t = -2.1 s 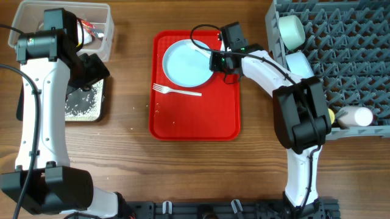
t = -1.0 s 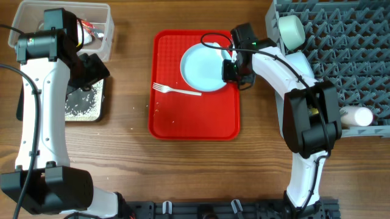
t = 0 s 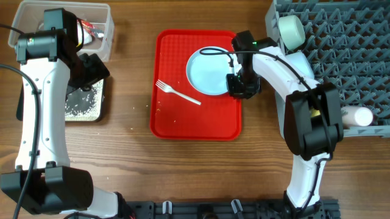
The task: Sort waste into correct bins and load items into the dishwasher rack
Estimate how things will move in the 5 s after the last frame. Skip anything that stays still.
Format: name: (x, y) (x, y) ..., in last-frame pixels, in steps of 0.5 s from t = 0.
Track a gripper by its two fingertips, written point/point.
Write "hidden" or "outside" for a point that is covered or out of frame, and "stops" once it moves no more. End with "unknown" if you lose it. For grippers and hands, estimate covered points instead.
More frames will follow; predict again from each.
light blue plate: (212, 71) (212, 71) (212, 71) (212, 71) (212, 71) (212, 71) (212, 71) (212, 71) (212, 71) (208, 75) (198, 85)
white plastic fork: (178, 93) (178, 93) (178, 93) (178, 93) (178, 93) (178, 93) (178, 93) (178, 93) (178, 93) (177, 95) (173, 101)
white plastic spoon: (233, 69) (238, 62) hidden hidden hidden hidden hidden (304, 116) hidden hidden (304, 116)
robot's left gripper: (68, 95)/(100, 78) (68, 95)/(100, 78) (68, 94)/(100, 77) (68, 91)/(99, 73) (68, 84)/(98, 66) (72, 86)/(102, 69) (73, 86)/(103, 70) (73, 86)/(103, 70) (73, 89)/(103, 73) stops
robot's right gripper: (236, 98)/(237, 98) (239, 88)/(241, 88) (318, 77)/(319, 77) (316, 119)/(318, 119) (299, 135)/(300, 135) (295, 129)/(297, 130) (289, 126)/(308, 132) (270, 97)/(290, 101) (201, 74)/(222, 68) (218, 88)/(229, 89) (222, 89)/(224, 89)

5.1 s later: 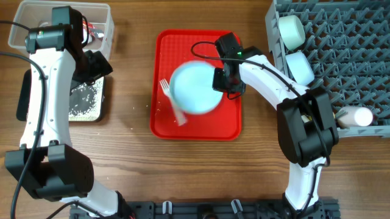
light blue plate: (196, 87) (206, 74) (238, 43) (300, 25) (337, 16) (335, 21) (328, 26) (323, 31) (316, 32) (313, 32) (312, 32)
white plastic fork: (172, 102) (164, 105) stops
robot's right gripper: (223, 89)/(223, 89) (227, 82)/(227, 82) (265, 35)/(265, 35) (340, 1)/(341, 1) (388, 9)/(388, 9) (373, 14)/(374, 14) (366, 19)/(367, 19) (345, 20)/(365, 21) outside (264, 18)/(288, 13) (185, 80)/(202, 70)

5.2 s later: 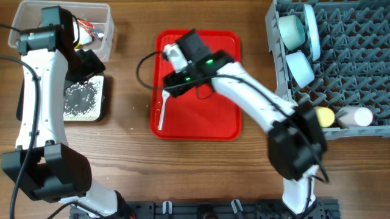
white plastic fork: (164, 105) (164, 105) (164, 105) (166, 105) (212, 81) (299, 93) (315, 97) (311, 96) (307, 96) (312, 98) (317, 100)
robot's left gripper: (67, 91)/(96, 73) (65, 91)/(95, 73) (66, 91)/(95, 73) (65, 91)/(95, 73) (65, 90)/(95, 72) (65, 87)/(94, 69) (65, 83)/(93, 65) (65, 80)/(93, 62) stops
robot's right gripper: (164, 88)/(179, 78) (156, 86)/(171, 76) (164, 83)/(175, 77) (167, 83)/(167, 83) (212, 53)/(213, 53) (341, 55)/(342, 55) (366, 73)/(366, 73) (342, 63)/(342, 63) (326, 61)/(328, 61) (320, 64)/(330, 63) (283, 57)/(298, 56)

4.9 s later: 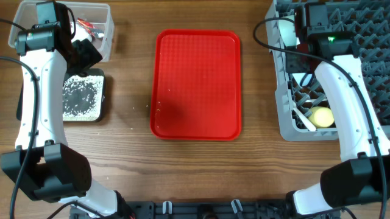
robot's left gripper: (64, 79)/(93, 61) (64, 79)/(93, 61) (64, 79)/(93, 61) (65, 79)/(93, 60) (65, 79)/(93, 61) (65, 79)/(93, 61) (65, 79)/(93, 61) (64, 78)/(93, 60) (58, 14)/outside (83, 59)/(114, 49) (86, 102)/(116, 94)
robot's right gripper: (293, 62)/(308, 61) (274, 43)/(314, 39) (310, 44)/(342, 57) (333, 43)/(352, 60) (291, 97)/(320, 101) (278, 110)/(305, 112) stops

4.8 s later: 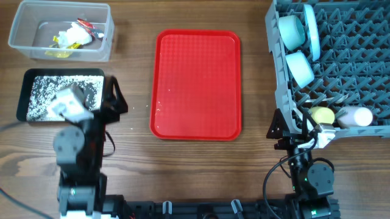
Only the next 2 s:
robot's left gripper: (82, 87)/(113, 78) (91, 111)/(120, 105) (93, 116)/(122, 110) (97, 119)/(125, 113) (97, 119)/(125, 113)

